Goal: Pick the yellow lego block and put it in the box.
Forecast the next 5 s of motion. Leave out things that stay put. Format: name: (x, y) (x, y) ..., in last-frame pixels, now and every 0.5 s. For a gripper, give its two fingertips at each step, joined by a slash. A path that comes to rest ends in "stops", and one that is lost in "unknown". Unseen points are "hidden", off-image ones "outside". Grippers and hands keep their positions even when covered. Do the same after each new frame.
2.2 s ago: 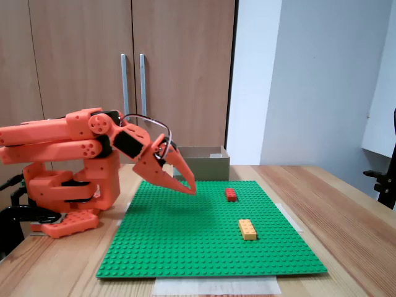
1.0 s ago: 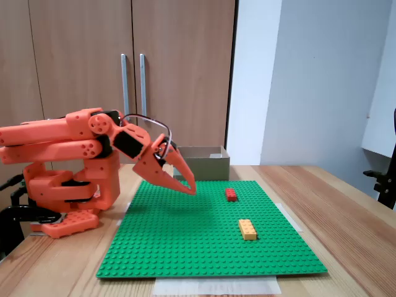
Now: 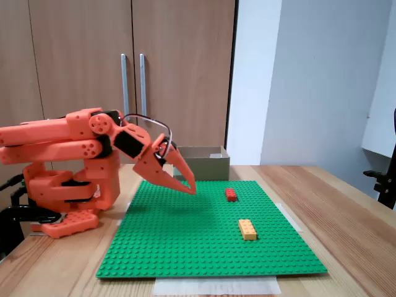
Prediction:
gripper: (191, 204)/(191, 204) (189, 200)/(189, 200) (192, 184)/(192, 184) (202, 187)/(214, 181) (205, 190)/(228, 185) (216, 198)/(243, 195) (217, 200)/(244, 197) (220, 196)/(242, 193) (226, 203)/(247, 201) (231, 210)/(252, 208) (234, 214)/(255, 212)

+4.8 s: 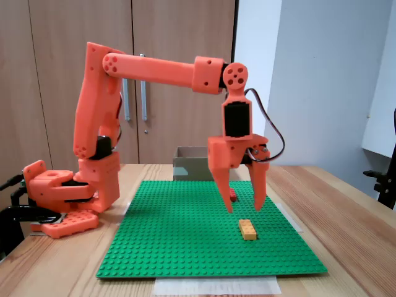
yellow lego block: (247, 230) (247, 230) (247, 230) (247, 230) (247, 230) (247, 230) (247, 230) (247, 230) (248, 230) (242, 219) (234, 202)
gripper: (233, 213)/(255, 212) (233, 217)/(254, 216) (232, 222)/(252, 221) (231, 224)/(255, 224) (233, 226)/(260, 225) (234, 229)/(260, 228) (236, 233)/(261, 231) (241, 239)/(265, 236) (244, 242)/(254, 240) (241, 241)/(249, 239) (236, 217)/(244, 215)

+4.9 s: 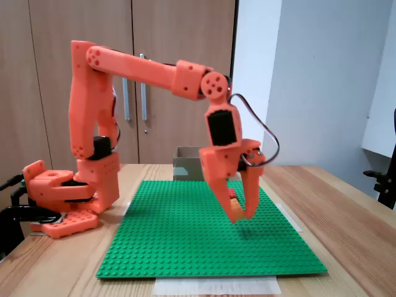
yellow lego block: (236, 210) (223, 170) (209, 131) (190, 116) (184, 118) (190, 126) (196, 135) (199, 141) hidden hidden hidden
gripper: (237, 222)/(245, 220) (222, 185)/(230, 183) (211, 138)/(217, 135) (192, 122)/(196, 120) (188, 124)/(192, 121) (194, 130)/(198, 128) (200, 142)/(204, 140) (205, 148)/(208, 146) (206, 149)/(210, 146) (206, 154)/(214, 148) (204, 138)/(210, 132)

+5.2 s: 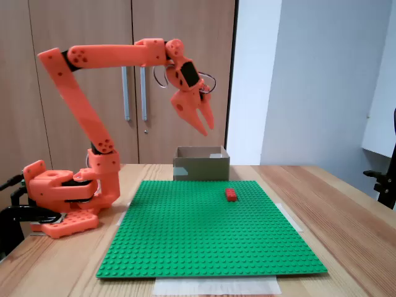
gripper: (207, 137)/(212, 132) (233, 135)/(233, 135) (239, 133)/(239, 133) (220, 165)/(220, 165) (206, 188)/(206, 188) (193, 202)/(193, 202) stops

